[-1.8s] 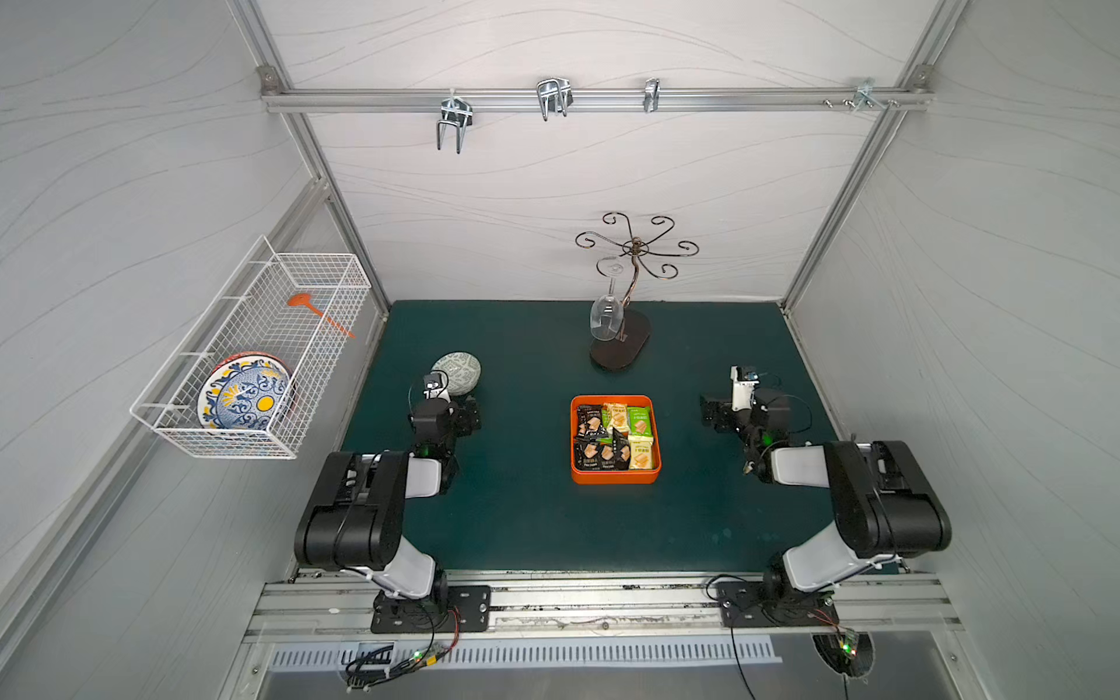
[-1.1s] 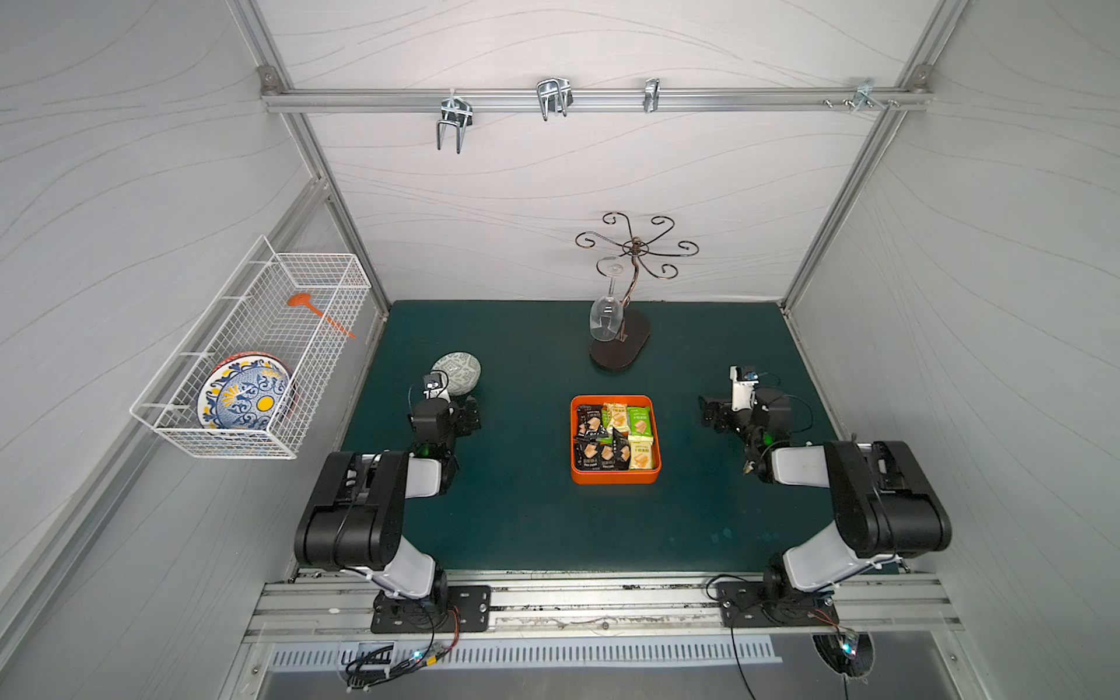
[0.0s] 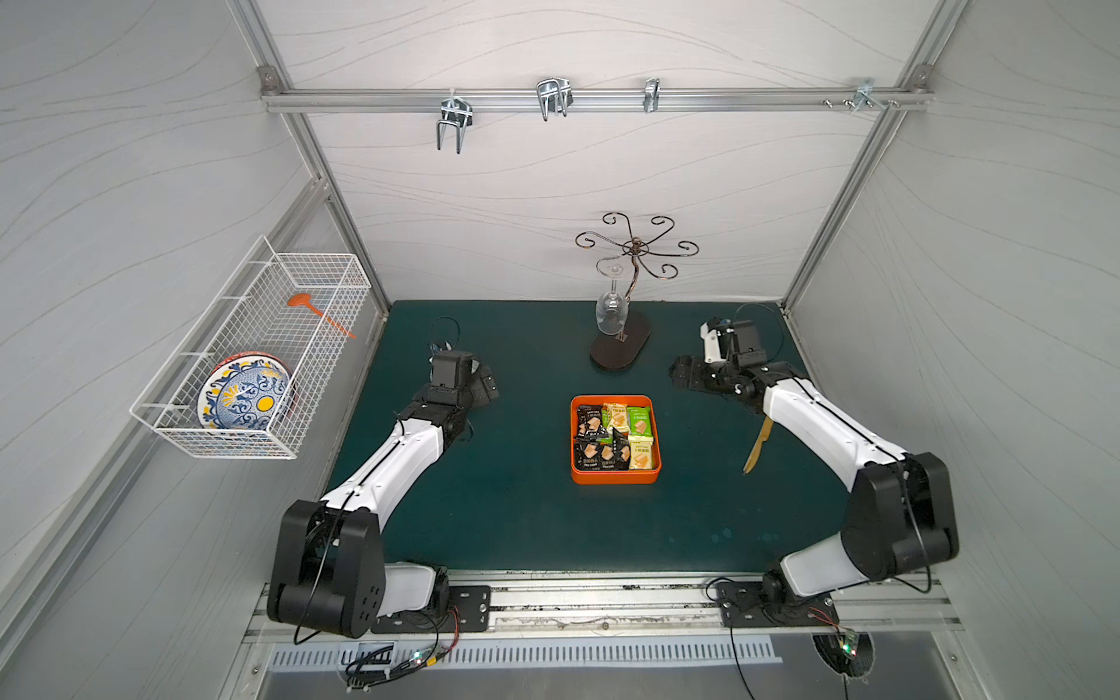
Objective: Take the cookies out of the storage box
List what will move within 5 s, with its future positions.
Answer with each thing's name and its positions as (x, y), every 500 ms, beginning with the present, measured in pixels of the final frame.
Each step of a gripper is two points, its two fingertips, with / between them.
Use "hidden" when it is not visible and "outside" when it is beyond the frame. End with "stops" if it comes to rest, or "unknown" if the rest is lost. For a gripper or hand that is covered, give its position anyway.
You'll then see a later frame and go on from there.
black cookie packet: (593, 420) (593, 420) (593, 420) (593, 420) (593, 422) (594, 422) (607, 414) (645, 400) (675, 398) stops
left gripper: (497, 395)/(490, 376) (514, 430)/(506, 405) (524, 442)/(514, 419) (525, 432)/(513, 414) (523, 427)/(511, 409) (521, 428)/(509, 409) (519, 426)/(507, 408) (519, 424)/(506, 407) (517, 430)/(505, 411) (512, 439)/(502, 417) (533, 427)/(525, 403)
right gripper: (672, 380)/(675, 360) (627, 408)/(638, 403) (594, 420)/(612, 422) (585, 420)/(604, 421) (586, 423)/(601, 423) (590, 423)/(599, 423) (603, 415)/(611, 415) (640, 399)/(648, 399) (670, 396)/(679, 396) stops

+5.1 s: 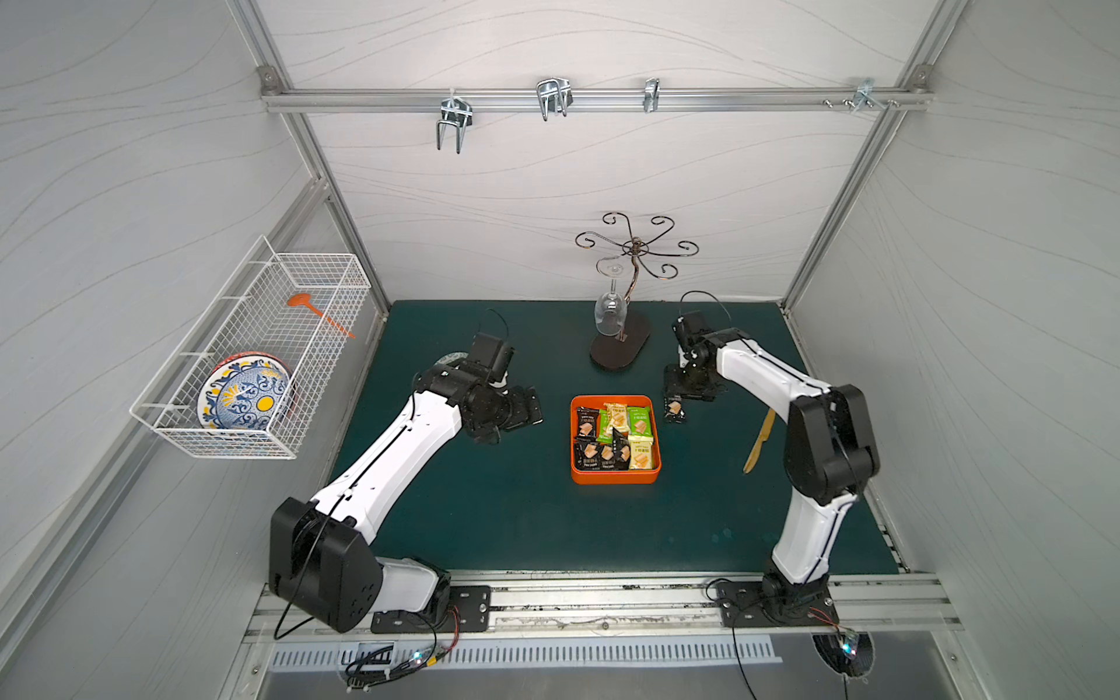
yellow cookie packet: (616, 418) (616, 418) (616, 418) (616, 418) (616, 418) (616, 418) (616, 418) (616, 418) (614, 418) (599, 414) (569, 412)
left gripper: (541, 422)/(534, 397) (604, 404)/(577, 406) (627, 413)/(599, 413) (630, 418)/(607, 416) (630, 420)/(609, 418) (628, 422)/(609, 420) (624, 422)/(611, 420) (621, 422)/(613, 420) (619, 420)/(610, 419) (605, 414)/(596, 413) (574, 412)/(565, 411)
right gripper: (667, 395)/(684, 397) (691, 406)/(698, 385) (700, 404)/(711, 383) (705, 401)/(716, 380) (712, 399)/(725, 378) (711, 399)/(723, 378) (711, 399)/(723, 378) (711, 399)/(723, 378) (710, 398)/(722, 377) (703, 400)/(713, 379) (698, 408)/(706, 386)

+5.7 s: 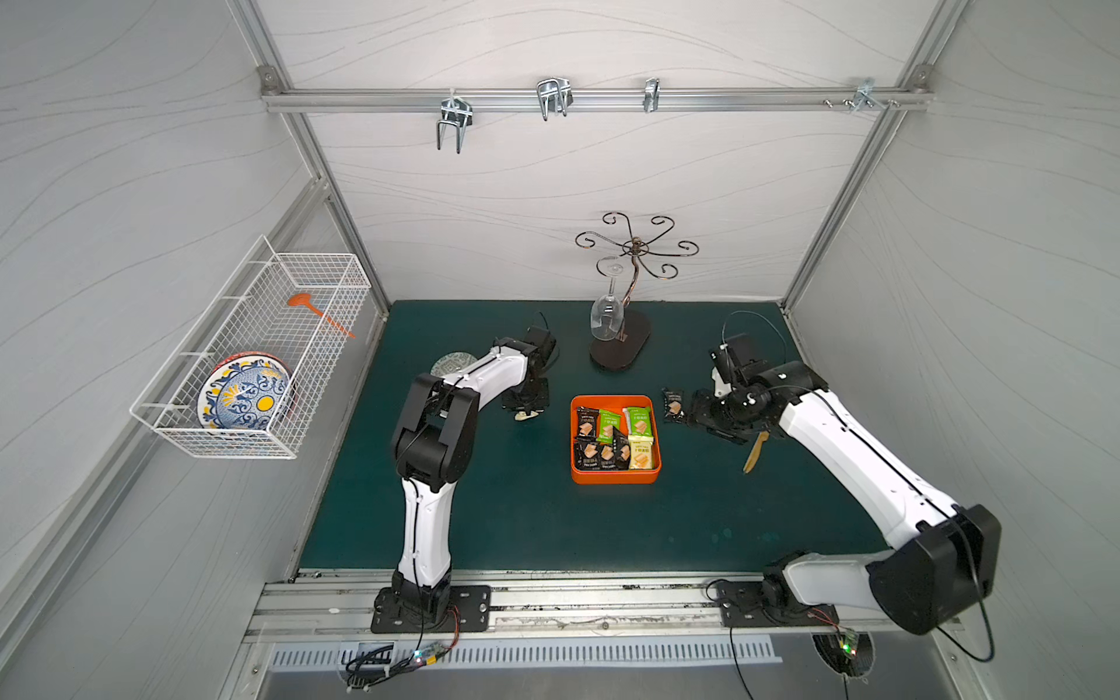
black cookie packet: (621, 450) (621, 450) (621, 450) (621, 450) (621, 450) (621, 450) (621, 450) (621, 450) (622, 446) (632, 425) (677, 408)
left gripper: (532, 409)/(521, 408) (534, 404)/(520, 403) (536, 398)/(518, 399) (535, 400)/(513, 402) (525, 430)/(499, 437) stops
right gripper: (691, 418)/(697, 395) (666, 425)/(675, 412) (640, 432)/(653, 429) (619, 438)/(635, 443) (614, 439)/(633, 443) (613, 445)/(631, 447) (613, 448)/(628, 448) (616, 447)/(625, 447) (616, 441)/(625, 441) (627, 419)/(636, 419) (672, 403)/(681, 403)

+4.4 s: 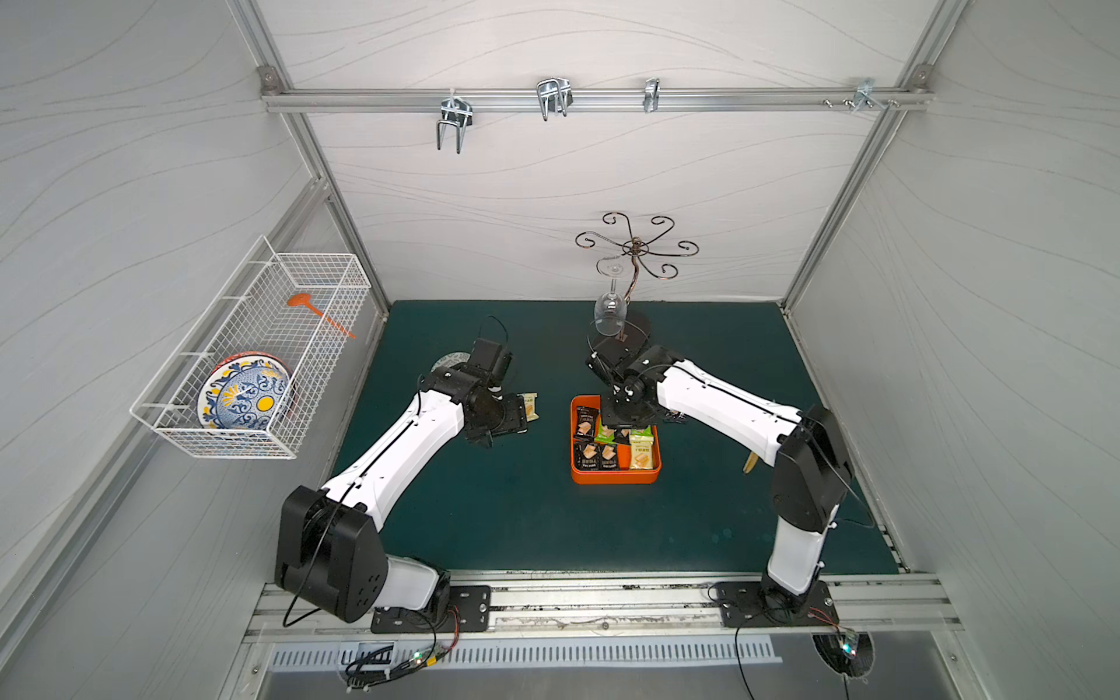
black cookie packet: (623, 430) (669, 410) (712, 402) (705, 408) (700, 408) (700, 408) (700, 408) hidden hidden hidden hidden
left gripper: (523, 429)/(493, 436) (522, 431)/(492, 438) (518, 436)/(488, 444) (511, 444)/(479, 455) (511, 444)/(479, 455) (515, 439)/(483, 450) (509, 441)/(478, 450) stops
right gripper: (618, 425)/(627, 425) (663, 405)/(672, 405) (707, 397)/(716, 397) (700, 402)/(709, 402) (693, 402)/(707, 402) (675, 408)/(697, 409) (639, 425)/(660, 427) (628, 440)/(651, 440) (629, 450)/(651, 450) stops

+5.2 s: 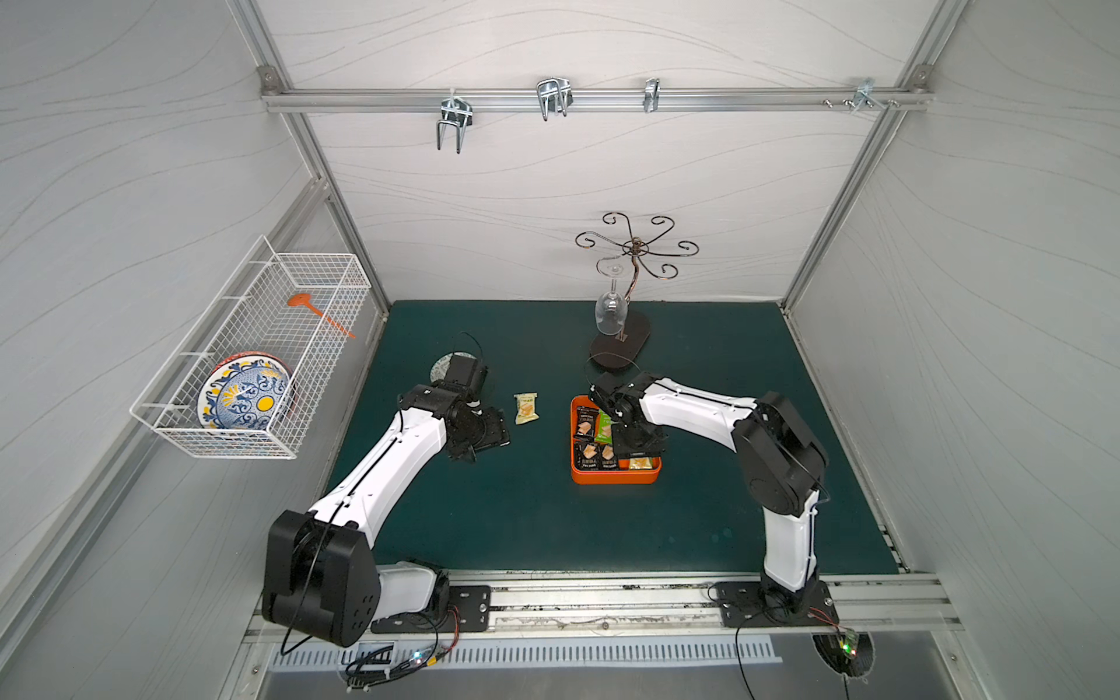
yellow cookie packet: (641, 455) (639, 453) (637, 437) (679, 420) (726, 409) (730, 408) (726, 411) (726, 411) (726, 411) hidden hidden
left gripper: (507, 443)/(474, 453) (507, 443)/(474, 453) (506, 443)/(473, 455) (506, 442)/(473, 455) (506, 441)/(473, 453) (506, 443)/(473, 455) (502, 444)/(469, 457) (519, 437)/(488, 448) (573, 431)/(544, 437) (608, 449)/(582, 449) (603, 455)/(579, 453)
right gripper: (635, 455)/(644, 455) (633, 450)/(642, 450) (632, 434)/(641, 434) (674, 415)/(683, 416) (723, 404)/(731, 406) (726, 402)/(735, 404) (721, 402)/(733, 406) (718, 395)/(735, 401) (718, 398)/(732, 401) (704, 417)/(713, 395) (708, 420)/(715, 396)

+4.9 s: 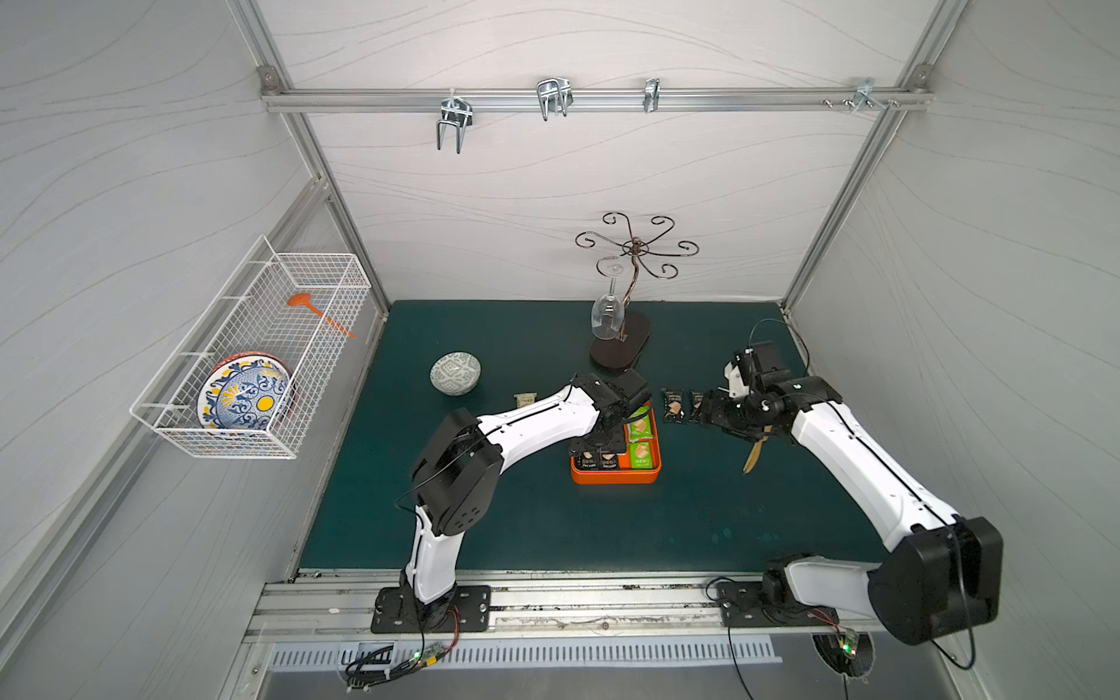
black cookie packet: (588, 453) (588, 453) (588, 453) (591, 453) (595, 447) (599, 441) (556, 433) (519, 443) (516, 462) stops
left gripper: (604, 455)/(579, 453) (602, 457)/(579, 453) (599, 459)/(581, 455) (595, 457)/(586, 455) (598, 449)/(590, 447) (602, 441)/(593, 439) (561, 433)/(551, 431) (522, 443)/(513, 442) (520, 462)/(510, 461) (524, 454)/(505, 452) (527, 441)/(502, 439)
right gripper: (707, 420)/(714, 395) (712, 422)/(721, 399) (712, 422)/(721, 399) (712, 422)/(721, 399) (709, 420)/(718, 397) (705, 418)/(714, 395) (689, 408)/(697, 384) (680, 407)/(689, 383) (679, 409)/(688, 385) (668, 413)/(677, 388) (655, 416)/(661, 392)

